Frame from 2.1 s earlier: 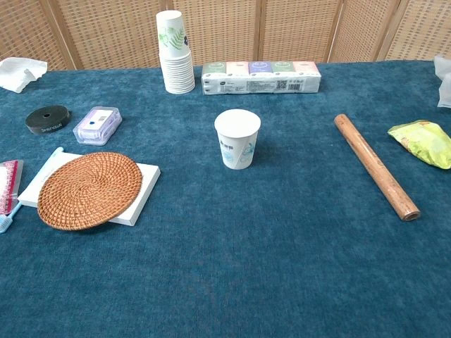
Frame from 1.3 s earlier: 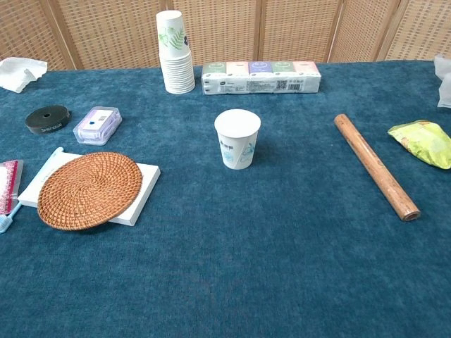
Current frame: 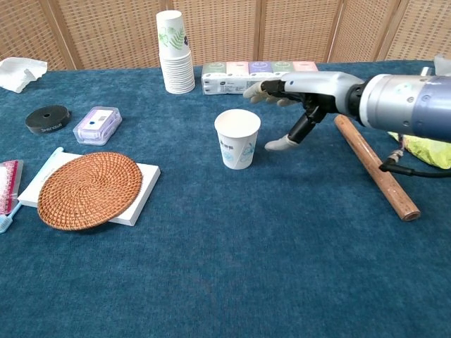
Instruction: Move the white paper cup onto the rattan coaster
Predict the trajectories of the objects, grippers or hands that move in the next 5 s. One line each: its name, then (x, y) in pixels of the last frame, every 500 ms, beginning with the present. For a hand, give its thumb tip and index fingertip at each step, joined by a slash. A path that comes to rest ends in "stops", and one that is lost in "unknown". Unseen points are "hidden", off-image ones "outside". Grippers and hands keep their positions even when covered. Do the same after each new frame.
white paper cup: (237, 139) (237, 139) (237, 138) (235, 141) (196, 124) (157, 126) (125, 140) (105, 146) (108, 147) (145, 149) (181, 168)
right robot hand: (266, 146)/(244, 95) (244, 151)/(223, 104) (237, 148)/(224, 111) (234, 144)/(226, 113) (194, 128)/(189, 91) (155, 131)/(150, 89) (122, 145)/(118, 101) (99, 152)/(97, 107) (102, 154)/(100, 110) (141, 156)/(134, 115) (179, 176)/(161, 137)

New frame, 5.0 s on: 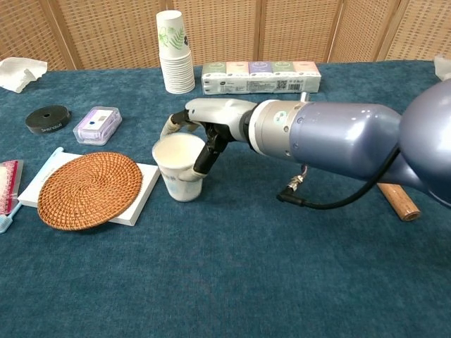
white paper cup: (181, 168) (180, 171) (180, 171) (180, 171) (180, 171) (180, 171) (181, 171) (182, 169) (169, 158) (90, 151) (60, 161)
left robot hand: outside outside outside outside (54, 170)/(92, 106) (133, 176)/(168, 119) (167, 182)/(200, 132) (177, 179)/(206, 139) (164, 165)/(191, 132) (83, 158)/(111, 120) (52, 169)/(79, 131)
right robot hand: (179, 176)/(161, 137) (190, 185)/(166, 133) (252, 170)/(227, 120) (345, 128)/(330, 68) (388, 120)/(373, 54) (407, 120)/(394, 49) (419, 125)/(405, 54) (423, 126)/(409, 55) (422, 131)/(408, 60) (402, 137)/(386, 69) (395, 142)/(378, 75)

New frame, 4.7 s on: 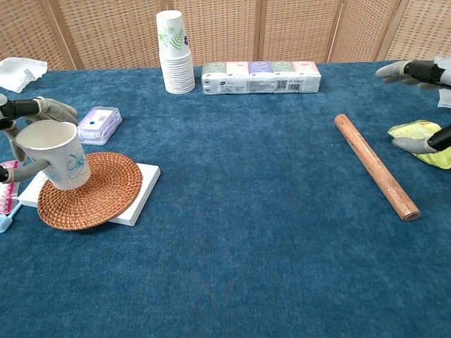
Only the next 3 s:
white paper cup: (57, 156) (61, 165) stops
left robot hand: (49, 163)/(77, 124) (54, 173)/(80, 135) (52, 170)/(81, 120) (50, 168)/(81, 107) outside outside outside
right robot hand: (393, 142)/(376, 74) (396, 143)/(379, 75) (397, 142)/(381, 73) (404, 138)/(389, 69) (428, 125)/(414, 57) outside outside

